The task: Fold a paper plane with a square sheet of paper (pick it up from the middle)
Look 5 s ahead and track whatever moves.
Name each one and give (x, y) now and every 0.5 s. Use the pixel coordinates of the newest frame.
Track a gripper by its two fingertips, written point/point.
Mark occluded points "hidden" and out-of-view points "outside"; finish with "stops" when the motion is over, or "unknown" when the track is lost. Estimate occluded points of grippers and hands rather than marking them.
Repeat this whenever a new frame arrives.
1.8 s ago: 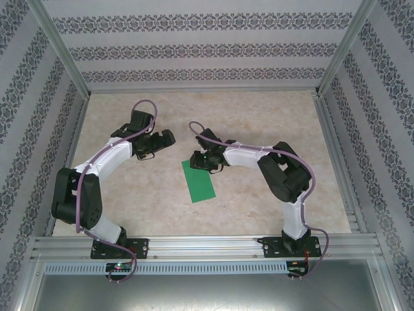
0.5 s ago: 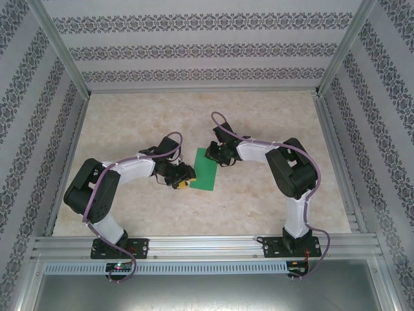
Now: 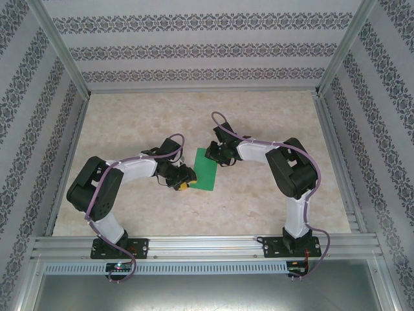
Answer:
robot's left gripper: (189, 186)/(196, 182) (194, 183)/(200, 179) (194, 184)/(198, 181) (195, 183)/(198, 181) (201, 177)/(205, 174) (202, 177)/(210, 171) (204, 175)/(209, 172) (204, 175)/(208, 173) (205, 175)/(208, 173) (207, 174)/(209, 173) (209, 174)/(211, 173)
robot's right gripper: (209, 156)/(212, 158) (209, 156)/(212, 158) (211, 157)/(211, 157) (210, 174)/(210, 174) (210, 174)/(210, 174) (211, 173)/(211, 173) (215, 165)/(219, 168) (209, 172)/(213, 174) (212, 173)/(212, 173) stops

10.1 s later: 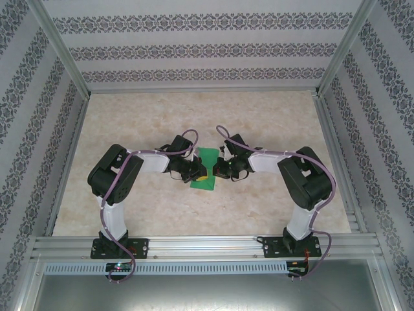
robot's left gripper: (207, 178)/(207, 177) (206, 175)/(207, 175) (206, 173)/(206, 173) (198, 170)/(199, 169) (192, 161)/(193, 161) (203, 168)/(204, 168) stops
robot's right gripper: (214, 174)/(214, 174) (214, 173)/(214, 173) (214, 173)/(214, 173) (214, 173)/(214, 173) (215, 172)/(215, 172) (214, 172)/(214, 172) (212, 166)/(212, 166) (208, 179)/(208, 179) (203, 177)/(203, 177) (206, 178)/(206, 178) (209, 181)/(209, 181)

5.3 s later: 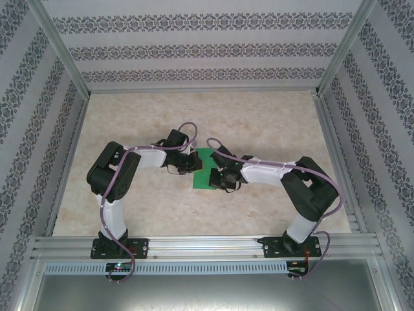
robot's left gripper: (202, 169)/(202, 169) (202, 169)/(202, 169) (202, 169)/(202, 169) (202, 169)/(202, 169) (202, 169)/(202, 169) (194, 170)/(199, 168) (198, 178)/(201, 177) (195, 181)/(196, 181) (191, 178)/(193, 178) (197, 182)/(198, 182) (197, 182)/(198, 182)
robot's right gripper: (214, 185)/(214, 185) (219, 186)/(219, 186) (205, 179)/(205, 179) (209, 182)/(209, 182) (222, 186)/(222, 186) (213, 166)/(220, 168) (209, 170)/(214, 171) (209, 170)/(214, 171) (205, 169)/(210, 169) (208, 171)/(208, 171) (208, 171)/(208, 171)

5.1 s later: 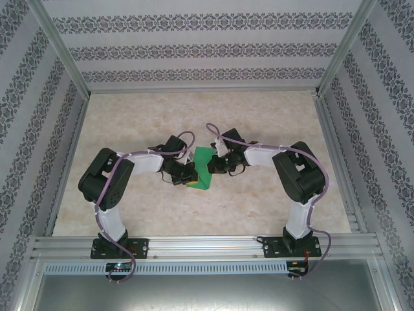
robot's left gripper: (197, 182)/(198, 182) (197, 182)/(198, 182) (203, 176)/(203, 176) (206, 181)/(206, 181) stops
robot's right gripper: (209, 171)/(209, 171) (209, 171)/(209, 171) (209, 171)/(209, 171) (209, 171)/(209, 171) (209, 171)/(209, 171) (210, 165)/(215, 166) (208, 186)/(208, 186) (207, 187)/(207, 187) (210, 185)/(210, 185) (205, 185)/(205, 185) (207, 187)/(207, 187)

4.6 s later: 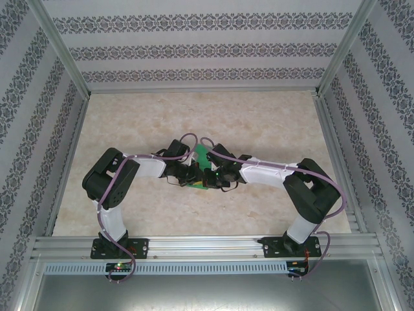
robot's left gripper: (205, 182)/(205, 182) (205, 182)/(205, 182) (205, 182)/(205, 182) (204, 182)/(205, 181) (205, 181)/(205, 181) (203, 177)/(204, 176) (202, 178)/(202, 178) (201, 178)/(202, 178) (202, 173)/(203, 173) (200, 174)/(200, 174) (185, 169)/(186, 168)
robot's right gripper: (205, 185)/(205, 185) (208, 188)/(208, 188) (206, 184)/(206, 184) (206, 184)/(206, 184) (210, 186)/(210, 186) (206, 182)/(206, 182) (205, 184)/(205, 184) (215, 187)/(215, 187) (205, 179)/(205, 179) stops

